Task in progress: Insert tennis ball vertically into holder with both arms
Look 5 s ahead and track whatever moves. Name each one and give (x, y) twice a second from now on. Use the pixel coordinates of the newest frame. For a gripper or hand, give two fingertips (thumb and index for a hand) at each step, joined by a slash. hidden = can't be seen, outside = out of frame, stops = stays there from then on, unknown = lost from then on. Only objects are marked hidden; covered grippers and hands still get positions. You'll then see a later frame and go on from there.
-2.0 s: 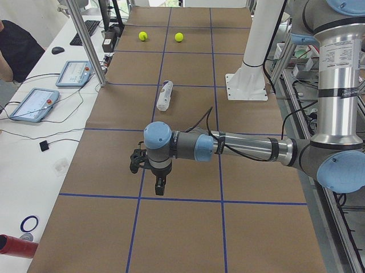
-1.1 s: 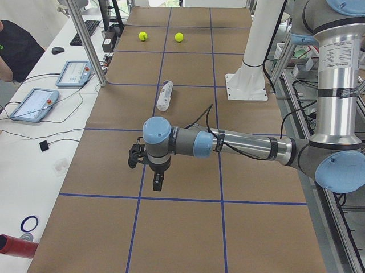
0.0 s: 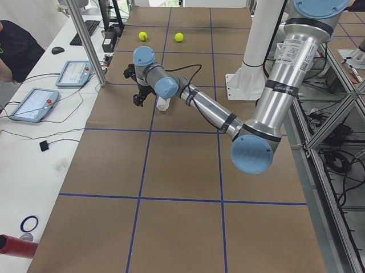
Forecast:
robot's left gripper: (141, 107)/(154, 96) (149, 84)/(162, 80) (159, 69)/(172, 68) (160, 74)/(173, 75) (163, 77)/(175, 78) (163, 79)/(175, 81) (162, 80)/(174, 83) (162, 81)/(174, 84) (162, 82)/(174, 84) (163, 84)/(175, 86) (164, 85)/(176, 87)

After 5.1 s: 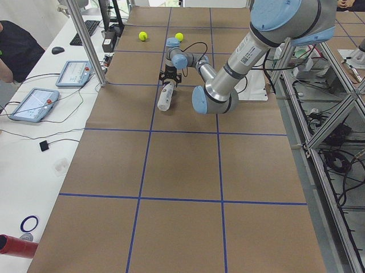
white tennis ball can: (166, 96) (166, 93) (167, 90) (166, 82) (165, 70) (162, 62) (160, 62) (164, 68) (166, 71) (167, 73) (168, 74)
robot's left gripper: (164, 85)/(176, 87) (165, 86)/(177, 87) (166, 83)/(176, 85) (165, 67)/(175, 68) (159, 49)/(169, 48) (152, 43)/(163, 40) (153, 47)/(164, 43) (157, 55)/(167, 51) (160, 59)/(170, 54) (160, 61)/(170, 56) (161, 63)/(171, 57)

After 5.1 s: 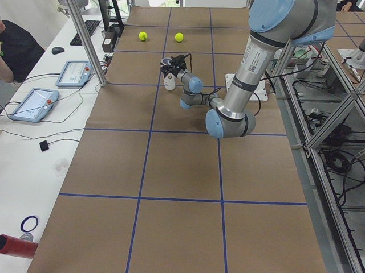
robot's left gripper: (162, 63)/(171, 58) (162, 64)/(171, 59) (161, 64)/(172, 58) (162, 60)/(173, 53) (160, 59)/(172, 52) (159, 73)/(172, 67) (162, 85)/(174, 78) (171, 89)/(182, 83) stops
robot's right gripper: (178, 5)/(179, 2) (178, 5)/(179, 2) (178, 5)/(179, 2) (178, 5)/(179, 2) (178, 5)/(179, 2) (178, 5)/(179, 2) (178, 5)/(179, 2) (178, 5)/(179, 1) (176, 7)/(178, 4) (174, 17)/(177, 13) (175, 30)/(178, 26)

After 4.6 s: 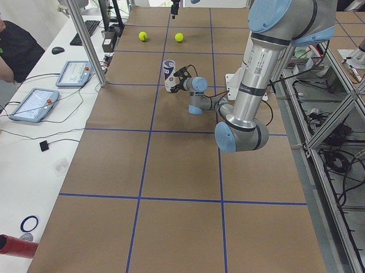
yellow tennis ball: (179, 37) (179, 37) (179, 37) (179, 37) (179, 37) (179, 37) (179, 38) (179, 38) (175, 34) (170, 30) (167, 27)
robot's right gripper: (174, 20)/(177, 16) (176, 32)/(178, 28) (179, 34)/(180, 29) (179, 35)/(178, 29) (178, 38)/(177, 32) (179, 41)/(179, 35) (180, 41)/(179, 35) (180, 41)/(179, 37) (176, 37)/(176, 33) (170, 31)/(170, 28) (167, 30)/(167, 27)

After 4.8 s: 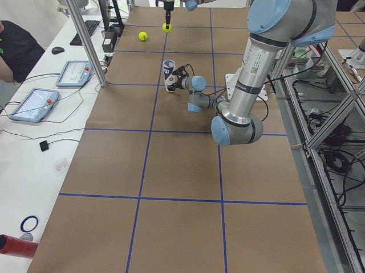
yellow tennis ball: (167, 27) (167, 27) (166, 26) (166, 26) (166, 26) (166, 26) (166, 26) (165, 29) (166, 34) (167, 40) (166, 47)
hand on the left: outside outside outside outside outside outside outside (4, 33)/(9, 33) (12, 38)/(19, 38) (15, 38)/(22, 39) (14, 35)/(22, 36)
hand on the right: outside outside outside outside outside outside outside (25, 22)/(23, 18) (28, 14)/(26, 10) (27, 12)/(26, 8) (24, 16)/(24, 12)
robot's right gripper: (168, 30)/(167, 27) (167, 29)/(167, 27) (167, 29)/(167, 26) (167, 29)/(167, 26) (167, 29)/(166, 26) (166, 28)/(166, 26) (166, 28)/(166, 26) (165, 31)/(165, 30) (165, 34)/(166, 34) (166, 43)/(167, 42) (164, 50)/(165, 49)

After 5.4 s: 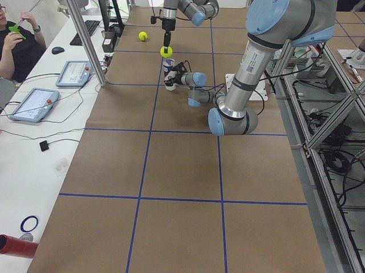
yellow tennis ball: (166, 52) (166, 53) (167, 56) (167, 60) (168, 61) (168, 61) (168, 61) (168, 61) (168, 67) (169, 76) (169, 81)
hand on the right: (22, 18)/(22, 14) (25, 13)/(26, 7) (23, 14)/(22, 7) (20, 15)/(18, 9) (22, 15)/(20, 10) (23, 13)/(21, 9) (21, 12)/(20, 8) (19, 11)/(18, 7) (19, 12)/(18, 8) (21, 15)/(20, 10) (22, 16)/(21, 12)

